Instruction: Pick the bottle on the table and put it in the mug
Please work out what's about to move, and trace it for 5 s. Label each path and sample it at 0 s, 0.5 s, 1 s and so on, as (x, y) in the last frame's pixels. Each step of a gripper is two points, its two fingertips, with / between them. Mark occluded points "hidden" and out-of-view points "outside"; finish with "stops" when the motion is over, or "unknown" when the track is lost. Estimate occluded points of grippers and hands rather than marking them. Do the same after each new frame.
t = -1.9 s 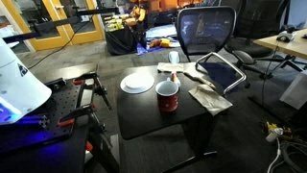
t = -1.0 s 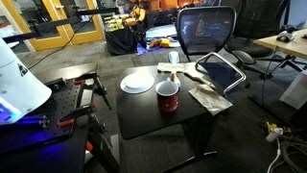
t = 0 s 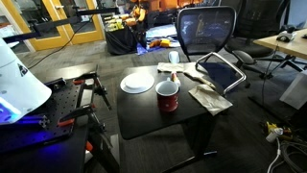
gripper: outside outside outside outside outside (166, 4)/(143, 6) (172, 17)/(150, 20) (175, 29)/(155, 32) (178, 39)/(159, 41) (182, 47)/(165, 48) (183, 55)/(166, 56)

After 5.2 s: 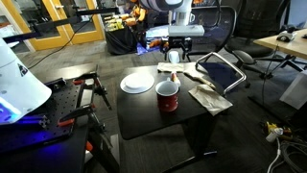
small white bottle with red and yellow label: (175, 79) (175, 79) (175, 79) (175, 79) (177, 78) (181, 76) (184, 65) (185, 53) (181, 47) (175, 42) (169, 41)
gripper: (183, 58)/(166, 59) (184, 66)/(168, 67) (185, 71)/(170, 72) (185, 74)/(170, 75) (184, 77)/(172, 77) (182, 76)/(177, 76) (187, 63)/(181, 63) (190, 52)/(184, 52) (188, 44)/(182, 43) (184, 40)/(179, 38) (176, 40)/(172, 38)

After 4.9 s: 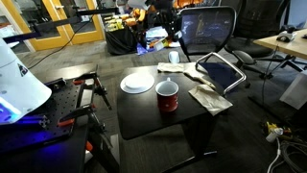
small white bottle with red and yellow label: (168, 41) (173, 41) (178, 42) (182, 42) (181, 44) (182, 43) (181, 44) (179, 52) (179, 59) (178, 60) (177, 64)
gripper: (177, 40)/(173, 39) (175, 40)/(171, 38) (183, 43)/(179, 42) (192, 42)/(189, 41) (188, 44)/(187, 43) (189, 42)/(190, 41) (183, 42)/(188, 42) (182, 53)/(187, 52) (181, 59)/(187, 57) (180, 59)/(186, 58) (178, 64)/(184, 62)

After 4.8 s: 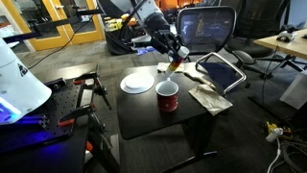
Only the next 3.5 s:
small white bottle with red and yellow label: (177, 62) (177, 68) (177, 75) (175, 82) (171, 90) stops
gripper: (178, 61)/(185, 59) (177, 69)/(184, 67) (179, 75)/(185, 73) (177, 82)/(182, 80) (171, 84)/(180, 82) (167, 81)/(183, 77) (170, 68)/(187, 62) (171, 57)/(190, 50)

